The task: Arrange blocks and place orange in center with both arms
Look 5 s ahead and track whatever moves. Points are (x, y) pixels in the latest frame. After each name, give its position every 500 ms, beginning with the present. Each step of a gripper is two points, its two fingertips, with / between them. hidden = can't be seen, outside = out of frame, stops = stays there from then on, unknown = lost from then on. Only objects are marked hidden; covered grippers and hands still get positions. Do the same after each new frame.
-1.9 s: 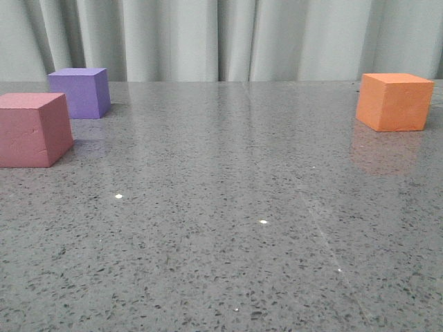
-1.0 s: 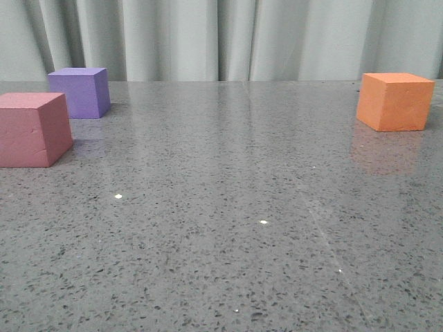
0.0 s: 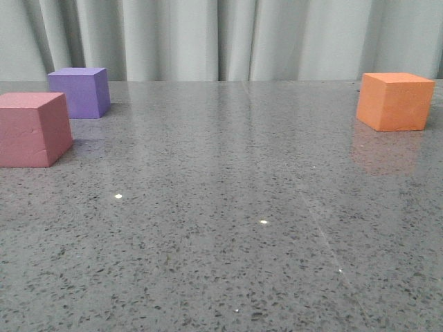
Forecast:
orange block: (395, 102) (395, 102) (395, 102) (395, 102) (395, 102) (395, 102) (395, 102) (395, 102) (397, 101) (378, 73) (294, 60)
right gripper: outside outside outside outside outside (377, 49)/(440, 57) (371, 70)/(433, 76) (366, 97)/(431, 97) (370, 97)/(427, 94) (351, 67)/(407, 64) (266, 54)/(322, 51)

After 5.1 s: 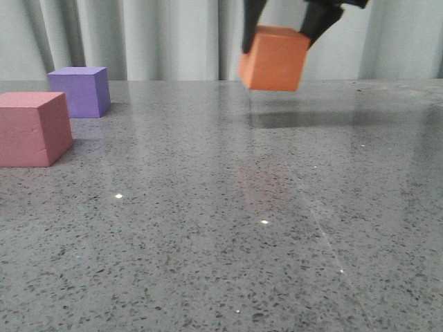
orange block: (274, 59) (211, 97) (210, 101) (209, 104) (209, 104) (209, 104) (209, 104) (209, 104) (209, 104) (209, 103) (213, 101)
left gripper: outside outside outside outside outside outside outside (203, 53)/(197, 49) (219, 86)/(211, 79) (217, 104)/(210, 95) (220, 107)/(212, 97)
right gripper: (246, 53)/(302, 50) (183, 94)/(238, 90) (179, 53)/(241, 59) (174, 12)/(243, 28) (256, 25)/(336, 37) outside outside outside outside outside outside

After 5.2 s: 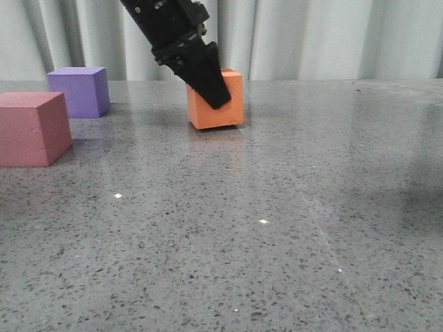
orange block: (215, 99) (162, 0) (75, 1) (43, 12) (44, 50) (58, 85) (58, 101) (56, 102) stops
left gripper: (222, 104)/(215, 95) outside outside (68, 17)/(12, 7) (68, 55)/(11, 41) (81, 90)/(25, 78) (81, 106)/(25, 93) (82, 105)/(20, 93) (86, 104)/(17, 93) outside outside

